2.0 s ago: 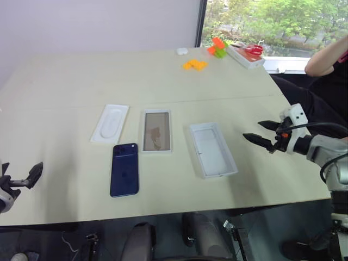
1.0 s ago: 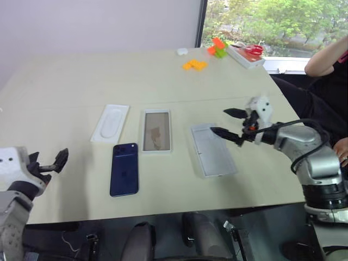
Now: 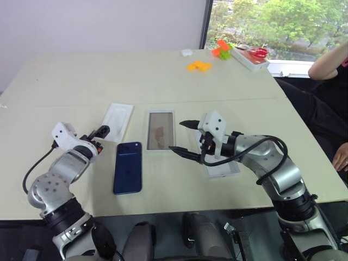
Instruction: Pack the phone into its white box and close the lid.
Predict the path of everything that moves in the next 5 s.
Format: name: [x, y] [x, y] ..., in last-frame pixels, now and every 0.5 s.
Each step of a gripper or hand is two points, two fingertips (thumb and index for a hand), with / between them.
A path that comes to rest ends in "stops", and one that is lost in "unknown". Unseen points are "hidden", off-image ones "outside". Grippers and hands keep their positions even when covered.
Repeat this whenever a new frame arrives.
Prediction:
white insert tray: [115, 123] [115, 120] [117, 113] [158, 128] [155, 126] [156, 128] [156, 128] [156, 128] [158, 129] stops
left gripper: [108, 127]/[102, 137] [103, 129]/[100, 135] [101, 129]/[99, 131] [139, 139]/[137, 141] [141, 135]/[139, 138] [142, 129]/[138, 140] [135, 128]/[135, 142] [128, 127]/[133, 144] [132, 130]/[136, 140] [134, 127]/[134, 131] [110, 151]/[110, 153]
right gripper: [169, 147]/[179, 123] [168, 149]/[179, 126] [168, 151]/[178, 127] [169, 154]/[179, 130] [168, 155]/[178, 130] [168, 154]/[178, 129] [167, 152]/[177, 128] [166, 151]/[176, 126] [170, 148]/[180, 125] [172, 147]/[182, 125] [160, 133]/[163, 127]

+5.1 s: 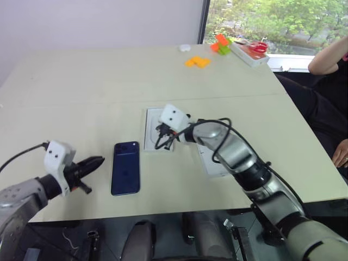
left gripper: [104, 158]/[104, 159] [109, 159]/[111, 162] [114, 157]/[115, 160] [108, 157]/[111, 159] [87, 164]/[96, 165] [110, 173]/[110, 176] [126, 171]/[118, 176] [134, 168]/[122, 174] [138, 164]/[123, 172] [140, 160]/[124, 170] [135, 160]/[123, 170]
right gripper: [157, 129]/[158, 127] [150, 128]/[151, 126] [150, 123]/[151, 121] [161, 125]/[162, 123] [156, 147]/[157, 145] [150, 164]/[151, 162] [144, 166]/[145, 164] [142, 165]/[143, 162] [141, 163]/[142, 161] stops
human hand: [334, 154]/[333, 164] [335, 155]/[334, 166] [336, 156]/[334, 168] [333, 153]/[332, 165] [327, 150]/[328, 160] [328, 152]/[328, 161] [336, 160]/[335, 169] [333, 157]/[332, 166] [323, 146]/[323, 155] [315, 137]/[316, 146] [319, 142]/[320, 151]

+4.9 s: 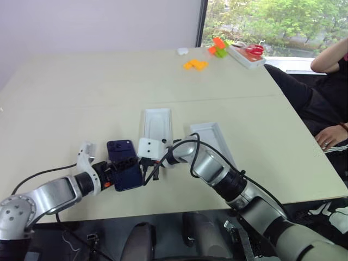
white insert tray: [157, 129] [157, 129] [159, 129] [157, 129] [158, 128] [162, 136] [167, 145] [172, 153] stops
white box base with brown interior: [157, 130] [157, 130] [159, 130] [157, 130] [158, 129] [162, 137] [167, 146] [172, 154] stops
dark blue phone: [125, 165] [125, 165] [126, 162] [107, 150] [113, 150] [124, 147] [139, 141] [154, 139] [160, 145] [166, 150] [170, 154]
left gripper: [137, 159]/[122, 170] [128, 165]/[123, 170] [125, 163]/[122, 166] [108, 151]/[106, 154] [114, 151]/[111, 155] [125, 148]/[123, 152] [141, 144]/[138, 147] [156, 141]/[153, 145] [163, 144]/[160, 148] [170, 147]/[167, 151] [179, 147]/[169, 156]
right gripper: [139, 163]/[140, 161] [139, 163]/[139, 161] [144, 162]/[144, 160] [156, 143]/[157, 141] [153, 154]/[156, 146] [161, 165]/[162, 151] [168, 175]/[168, 158] [176, 179]/[175, 159] [181, 174]/[181, 154] [187, 168]/[187, 149] [191, 163]/[192, 145]
human hand: [316, 139]/[318, 148] [332, 156]/[332, 166] [339, 164]/[338, 173] [324, 148]/[325, 158] [326, 147]/[327, 158] [331, 155]/[333, 165] [339, 165]/[340, 174] [345, 173]/[346, 181] [344, 170]/[344, 179] [342, 166]/[341, 176] [341, 164]/[340, 175]

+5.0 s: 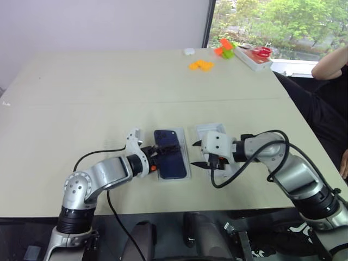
white insert tray: [173, 153] [173, 153] [173, 153] [172, 153] [172, 153] [173, 153] [180, 153] [182, 153] [182, 153] [182, 153] [178, 153]
white box base with brown interior: [173, 154] [173, 154] [173, 154] [172, 154] [172, 154] [173, 154] [180, 154] [182, 154] [182, 154] [182, 154] [178, 154]
dark blue phone: [170, 154] [171, 154] [172, 154] [172, 154] [171, 154] [173, 154] [180, 153] [181, 154] [181, 154] [181, 154] [177, 154]
white box lid with phone picture: [217, 150] [217, 150] [217, 150] [217, 150] [217, 150] [218, 150] [223, 149] [223, 148] [223, 147] [223, 146] [213, 113]
left gripper: [179, 147]/[169, 156] [148, 147]/[145, 153] [117, 147]/[122, 151] [122, 154]/[123, 156] [140, 156]/[141, 158] [154, 156]/[155, 158] [165, 156]/[166, 158] [162, 157]/[163, 159] [153, 158]/[154, 160] [156, 171]/[157, 172] [142, 164]/[143, 165]
right gripper: [191, 163]/[192, 145] [190, 158]/[191, 147] [190, 153]/[191, 148] [192, 148]/[193, 146] [193, 148]/[194, 145] [190, 154]/[191, 152] [196, 154]/[197, 152] [195, 160]/[200, 149] [203, 159]/[210, 143] [205, 156]/[207, 154] [202, 118]/[204, 116]
human hand: [341, 164]/[340, 175] [342, 165]/[341, 175] [342, 165]/[341, 175] [341, 164]/[340, 174] [340, 163]/[339, 174] [340, 162]/[339, 173] [343, 167]/[342, 177] [340, 163]/[339, 174] [336, 158]/[334, 169] [328, 151]/[329, 162] [337, 151]/[335, 160]

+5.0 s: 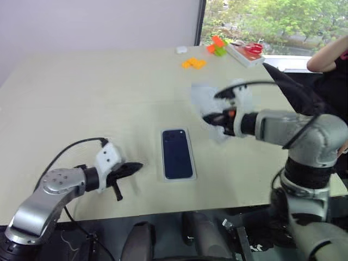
white box lid with phone picture: [213, 113] [155, 120] [151, 139] [148, 142] [167, 145] [163, 148] [165, 148] [168, 148] [174, 150] stops
left gripper: [142, 164]/[143, 165] [118, 143]/[119, 144] [123, 140]/[124, 142] [141, 137]/[142, 139] [162, 145]/[163, 147] [133, 132]/[134, 134] [137, 145]/[138, 147] [151, 156]/[152, 158] [156, 158]/[157, 160] [157, 158]/[158, 160] [155, 156]/[156, 158]
right gripper: [202, 118]/[204, 116] [148, 119]/[152, 121] [148, 130]/[152, 133] [165, 133]/[167, 138] [183, 143]/[191, 135] [195, 138]/[196, 132] [188, 138]/[189, 136] [185, 143]/[186, 141] [189, 145]/[189, 143] [190, 148]/[191, 145] [189, 149]/[190, 147]
human hand: [337, 151]/[335, 160] [335, 158]/[333, 169] [334, 157]/[332, 168] [332, 155]/[330, 165] [334, 156]/[332, 167] [333, 154]/[331, 164] [337, 158]/[335, 170] [341, 161]/[340, 172] [346, 166]/[344, 176] [343, 165]/[341, 174] [334, 156]/[332, 168]

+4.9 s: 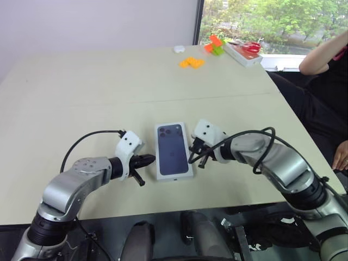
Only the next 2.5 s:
left gripper: [154, 156]/[156, 158] [156, 154]/[157, 156] [151, 132]/[152, 134] [162, 132]/[163, 134] [154, 132]/[156, 133] [77, 133]/[79, 135]
right gripper: [189, 149]/[189, 147] [191, 151]/[192, 149] [193, 144]/[194, 142] [186, 167]/[188, 165] [186, 156]/[187, 154] [225, 117]/[226, 115]
human hand: [335, 157]/[333, 169] [328, 152]/[328, 162] [327, 149]/[329, 159] [325, 151]/[325, 161] [327, 153]/[327, 165] [334, 158]/[332, 170]

